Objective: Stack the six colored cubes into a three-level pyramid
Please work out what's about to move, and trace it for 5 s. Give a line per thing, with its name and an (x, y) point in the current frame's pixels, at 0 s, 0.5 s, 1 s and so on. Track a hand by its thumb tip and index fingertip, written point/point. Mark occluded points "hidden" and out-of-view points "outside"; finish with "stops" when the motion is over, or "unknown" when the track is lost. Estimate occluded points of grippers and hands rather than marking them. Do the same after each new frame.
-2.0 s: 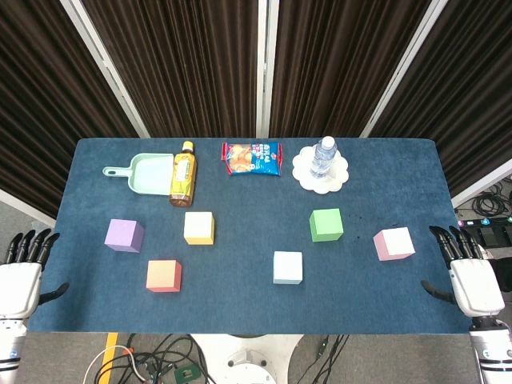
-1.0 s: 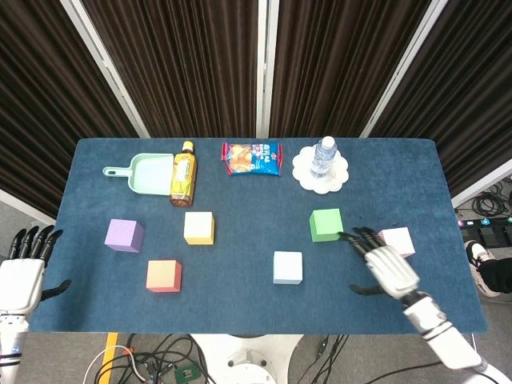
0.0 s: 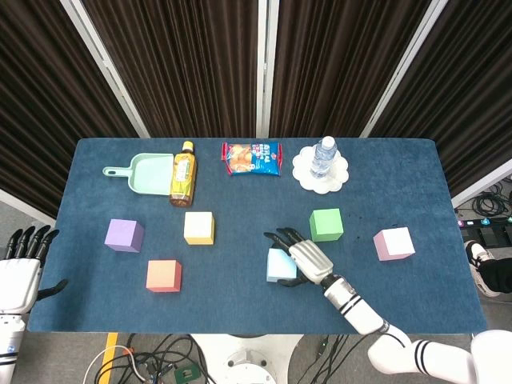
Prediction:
light blue cube: (282, 266) (268, 244) (263, 234) (258, 228) stops
yellow cube: (199, 228) (199, 228) (199, 228) (199, 228) (199, 228) (199, 228) (199, 228) (199, 228) (199, 228) (205, 227) (216, 225)
left robot hand: (67, 281)/(58, 230) (70, 277)/(63, 228) (70, 278)/(62, 228) (71, 278)/(64, 228) (77, 271)/(73, 221) (107, 246)/(112, 198) (164, 235)/(178, 194) (188, 240)/(204, 199) (190, 244)/(206, 204) (198, 241)/(215, 203) (210, 240)/(228, 203)
right robot hand: (278, 281)/(265, 234) (264, 258)/(252, 211) (259, 248)/(245, 203) (255, 243)/(241, 198) (257, 241)/(242, 198) (282, 233)/(270, 182) (339, 231)/(335, 174) (342, 236)/(338, 181) (341, 235)/(338, 181) (346, 237)/(344, 182) (349, 236)/(349, 182)

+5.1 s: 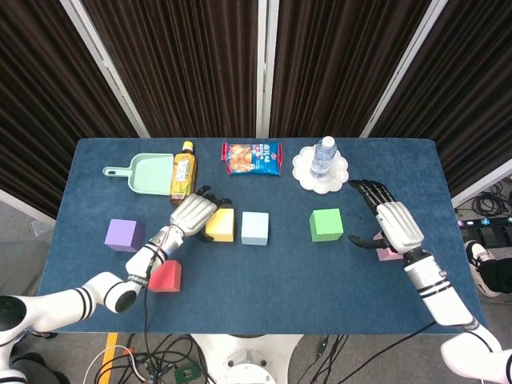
yellow cube: (219, 225) (224, 226) (226, 226) (228, 227) stops
left robot hand: (213, 239)/(231, 202) (218, 240)/(236, 203) (219, 239)/(238, 203) (221, 241)/(239, 205) (222, 241)/(242, 205) (224, 242)/(242, 206) (225, 242)/(244, 205) (225, 242)/(246, 202) (222, 246)/(246, 202) (179, 236)/(192, 183) (134, 242)/(142, 194)
right robot hand: (350, 236)/(350, 182) (352, 237)/(352, 182) (355, 236)/(355, 182) (355, 236)/(356, 182) (356, 236)/(358, 182) (358, 236)/(359, 182) (359, 236)/(361, 182) (359, 236)/(362, 182) (360, 238)/(362, 185) (352, 246)/(342, 196) (340, 238)/(330, 186)

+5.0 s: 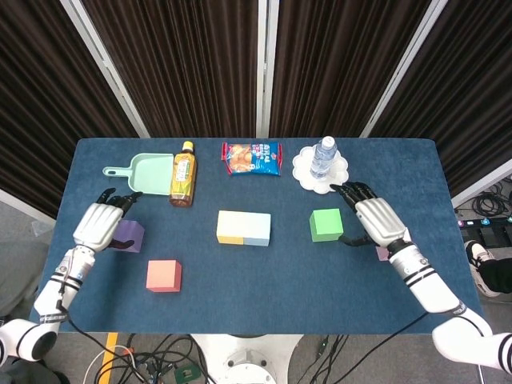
purple cube: (125, 235) (125, 235) (126, 236) (156, 223) (186, 221) (199, 224) (200, 225) (200, 225) (201, 225) stops
left robot hand: (134, 242)/(142, 194) (120, 254)/(131, 206) (123, 251)/(130, 216) (153, 237)/(160, 204) (181, 234)/(189, 201) (194, 237)/(203, 204) (194, 237)/(206, 201) (194, 237)/(206, 199) (197, 238)/(205, 206) (199, 238)/(207, 206) (203, 238)/(210, 206)
right robot hand: (340, 238)/(330, 186) (350, 236)/(343, 183) (356, 236)/(351, 182) (360, 236)/(357, 181) (365, 237)/(361, 182) (367, 238)/(364, 183) (367, 238)/(364, 183) (367, 238)/(366, 183) stops

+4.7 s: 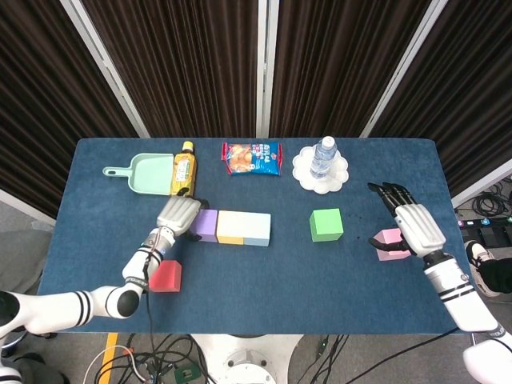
red cube: (164, 276) (164, 276) (164, 276) (164, 276) (164, 276) (164, 276) (164, 276) (164, 276) (164, 276) (163, 271) (170, 247)
left robot hand: (201, 238)/(209, 206) (204, 238)/(211, 206) (206, 238)/(214, 206) (206, 238)/(215, 206) (203, 241)/(216, 200) (194, 242)/(208, 192) (169, 256)/(180, 205) (155, 281)/(168, 232) (158, 292)/(174, 247) (162, 288)/(173, 250) (170, 264)/(182, 229)

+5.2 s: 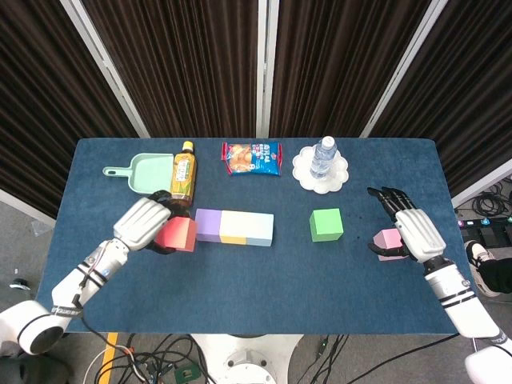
red cube: (176, 234) (197, 217) (209, 211) (214, 214) (220, 216) stops
left robot hand: (175, 250)/(190, 214) (196, 232)/(210, 197) (208, 225)/(222, 192) (215, 228)/(228, 195) (220, 230)/(234, 197) (221, 230)/(235, 198) (220, 231)/(234, 198) (221, 231)/(235, 198) (220, 231)/(240, 190) (217, 232)/(237, 185) (188, 231)/(200, 179)
right robot hand: (369, 244)/(368, 189) (371, 245)/(370, 189) (372, 245)/(371, 190) (373, 245)/(373, 189) (374, 245)/(374, 189) (374, 244)/(374, 189) (373, 244)/(373, 189) (372, 244)/(372, 189) (372, 243)/(374, 188) (373, 244)/(373, 189) (361, 245)/(355, 193)

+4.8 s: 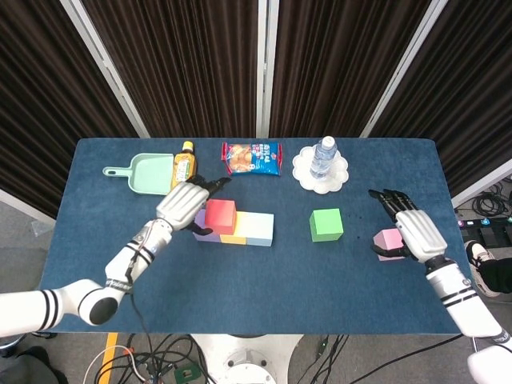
green cube: (326, 225) (326, 225) (325, 225) (317, 224) (303, 222) (276, 219) (257, 218) (255, 218) stops
left robot hand: (212, 230)/(230, 179) (153, 233)/(155, 178) (145, 241)/(147, 191) (146, 245)/(148, 193) (148, 246)/(149, 194) (149, 245)/(149, 194) (148, 245)/(147, 195) stops
right robot hand: (372, 246)/(369, 191) (346, 245)/(334, 196) (336, 240)/(325, 193) (324, 238)/(313, 191) (306, 235)/(296, 188) (277, 231)/(268, 183) (257, 231)/(248, 183) (255, 232)/(247, 184) (255, 234)/(245, 187) (258, 238)/(242, 190) (257, 234)/(241, 187)

